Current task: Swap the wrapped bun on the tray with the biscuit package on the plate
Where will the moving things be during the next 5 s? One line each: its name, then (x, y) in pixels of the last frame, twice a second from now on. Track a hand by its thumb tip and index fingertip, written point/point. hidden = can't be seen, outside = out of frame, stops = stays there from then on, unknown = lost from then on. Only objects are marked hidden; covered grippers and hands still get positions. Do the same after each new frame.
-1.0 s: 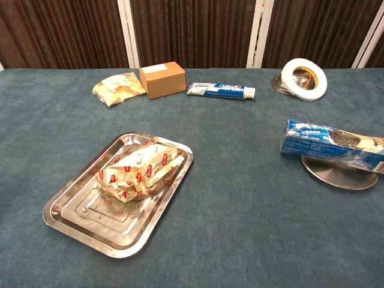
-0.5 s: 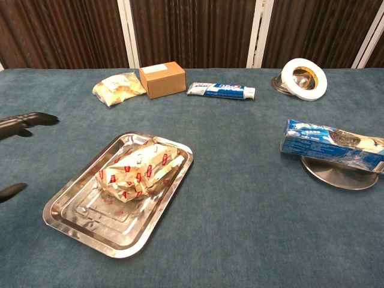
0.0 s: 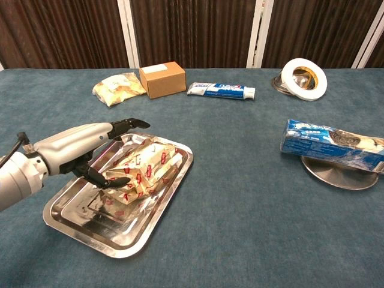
wrapped bun in gold and red wrapper: (140, 170) (133, 170) (160, 120) (203, 106) (224, 121) stops
blue biscuit package: (334, 146) (334, 146) (334, 146) (334, 146) (334, 146) (334, 146) (336, 148) (327, 150) (302, 195) (291, 222) (293, 220)
left hand: (130, 179)/(149, 126) (139, 173)/(151, 141) (161, 123)/(173, 92) (207, 106)/(215, 82) (213, 120)/(230, 74) (87, 129)/(106, 73) (47, 129)/(65, 71) (40, 129)/(58, 72) (33, 129)/(51, 71) (24, 131)/(42, 73) (14, 128)/(32, 72)
right hand: outside outside outside outside outside (359, 176)/(328, 113) (337, 167)/(321, 124) (316, 168)/(303, 126) (300, 215)/(261, 157) (323, 192)/(271, 123) (288, 143)/(250, 85)

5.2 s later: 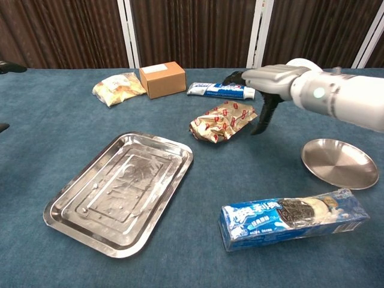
wrapped bun in gold and red wrapper: (223, 121) (224, 124) (245, 116) (346, 116) (336, 147) stops
blue biscuit package: (293, 220) (293, 220) (293, 220) (293, 220) (293, 220) (293, 220) (293, 220) (293, 220) (256, 189) (177, 156) (108, 162)
left hand: (9, 125)/(27, 70) (0, 123)/(12, 67) (0, 123)/(10, 66) (11, 137)/(34, 76) (32, 165)/(64, 99) (103, 191)/(145, 113) (254, 230)/(287, 146) (297, 250)/(321, 177) (258, 204)/(271, 157) (180, 159)/(187, 131) (110, 158)/(124, 112)
right hand: (252, 134)/(223, 84) (209, 139)/(194, 99) (220, 112)/(217, 92) (313, 112)/(305, 89) (324, 148)/(299, 108) outside outside outside outside outside outside

